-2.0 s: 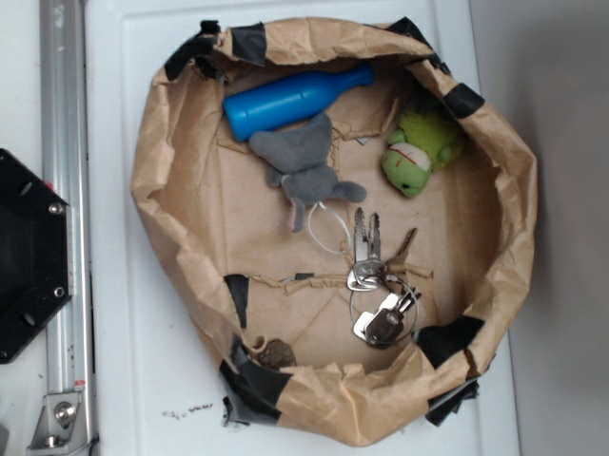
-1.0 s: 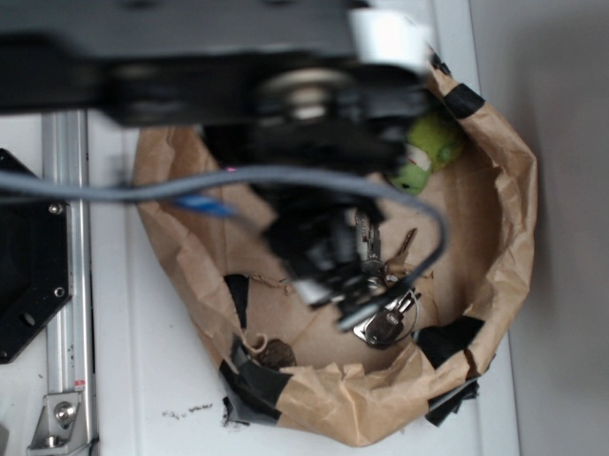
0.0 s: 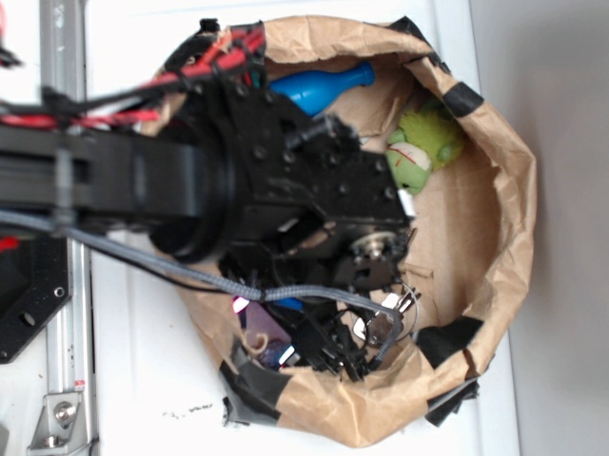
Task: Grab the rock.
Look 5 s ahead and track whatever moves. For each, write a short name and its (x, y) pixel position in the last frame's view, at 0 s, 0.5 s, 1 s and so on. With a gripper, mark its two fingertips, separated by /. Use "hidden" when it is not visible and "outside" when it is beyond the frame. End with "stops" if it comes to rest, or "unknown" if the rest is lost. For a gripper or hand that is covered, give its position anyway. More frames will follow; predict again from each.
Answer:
brown rock: (274, 359) hidden hidden (264, 360) (259, 362) hidden hidden hidden hidden hidden hidden
robot's right gripper: (239, 308)/(302, 377) (241, 352)/(299, 416) (235, 375)/(277, 424) (303, 334)/(319, 368) (335, 230)/(344, 261) (299, 249)/(332, 309) (243, 323)/(287, 404) (223, 363)/(267, 442) (216, 389)/(250, 448) (216, 382)/(248, 440) (272, 282)/(296, 335)

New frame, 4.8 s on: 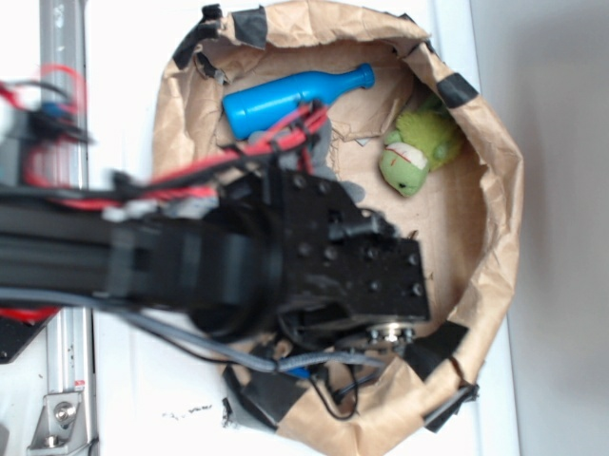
robot's right gripper: (234, 339)/(262, 402) (319, 232)/(334, 261) (286, 234)/(314, 282) (234, 272)/(287, 346) (230, 318)/(279, 388) (240, 324)/(265, 372) (298, 234)/(309, 263) (291, 212)/(321, 277) (265, 229)/(316, 309) (283, 263)/(330, 339) (294, 260)/(336, 333)

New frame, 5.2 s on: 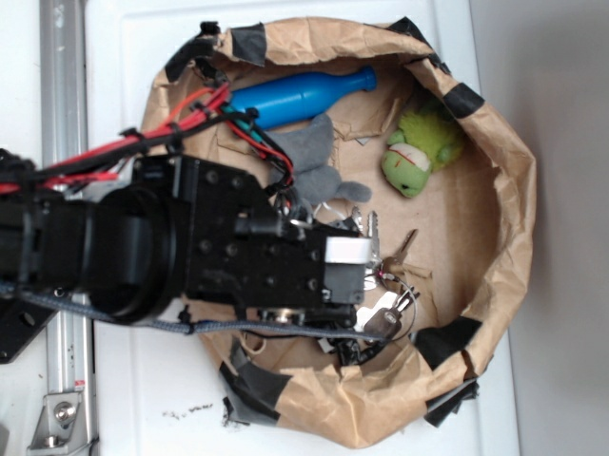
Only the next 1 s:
robot's right gripper: (301, 257)/(342, 330) (311, 262)/(344, 322) (293, 242)/(310, 316)

